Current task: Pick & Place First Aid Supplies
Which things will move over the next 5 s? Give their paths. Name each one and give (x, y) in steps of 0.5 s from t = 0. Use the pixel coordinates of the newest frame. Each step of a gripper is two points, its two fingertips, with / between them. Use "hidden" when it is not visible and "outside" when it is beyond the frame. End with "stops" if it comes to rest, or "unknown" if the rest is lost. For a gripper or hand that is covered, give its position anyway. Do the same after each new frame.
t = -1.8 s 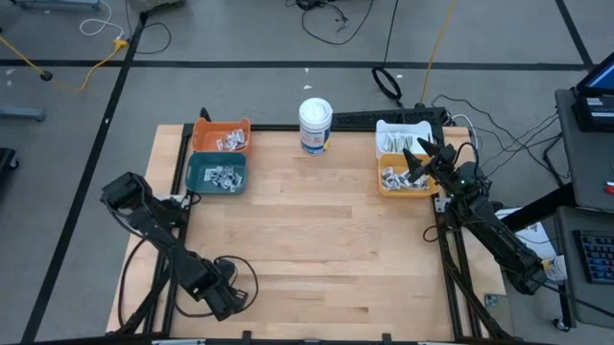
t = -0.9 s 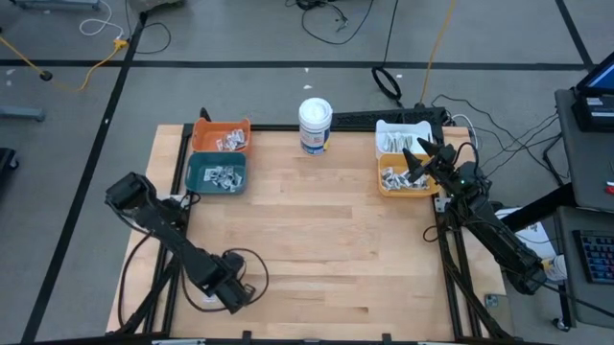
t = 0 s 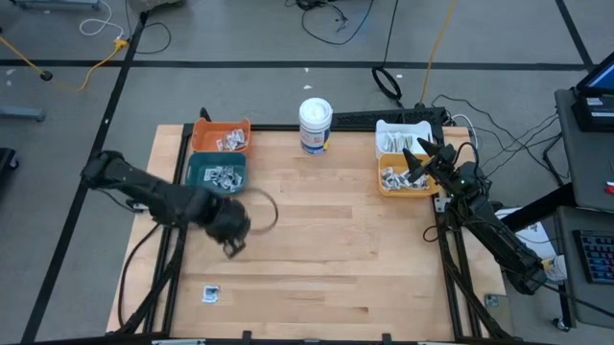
small white and blue packet: (228, 249) (227, 221) (226, 192) (224, 179) (222, 177) hidden (222, 177) stops
robot's left gripper: (227, 238)/(227, 238) (219, 188)/(219, 188) (221, 175)/(221, 175) (221, 175)/(224, 177) (216, 173)/(230, 176) (214, 194)/(229, 196) (208, 234)/(223, 238) (198, 267)/(214, 269) (202, 285)/(217, 288) (202, 294)/(217, 299) (208, 297)/(214, 300)

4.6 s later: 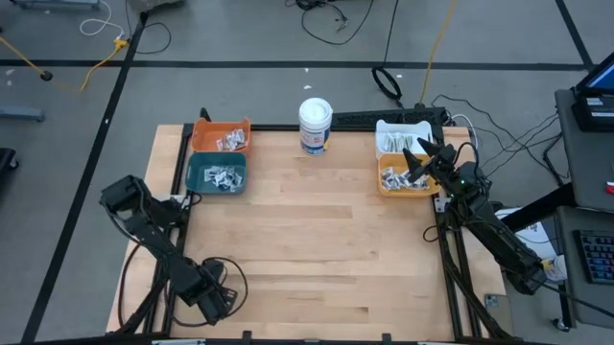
small white and blue packet: hidden hidden hidden hidden (230, 200) (228, 190) (226, 180) stops
robot's left gripper: (203, 295)/(217, 300) (209, 298)/(214, 300) (220, 279)/(220, 279) (222, 244)/(222, 245) (216, 195)/(216, 195) (220, 177)/(220, 177) (213, 171)/(218, 172) (208, 170)/(226, 172) (226, 138)/(241, 141) (219, 136)/(229, 149) (221, 145)/(229, 156)

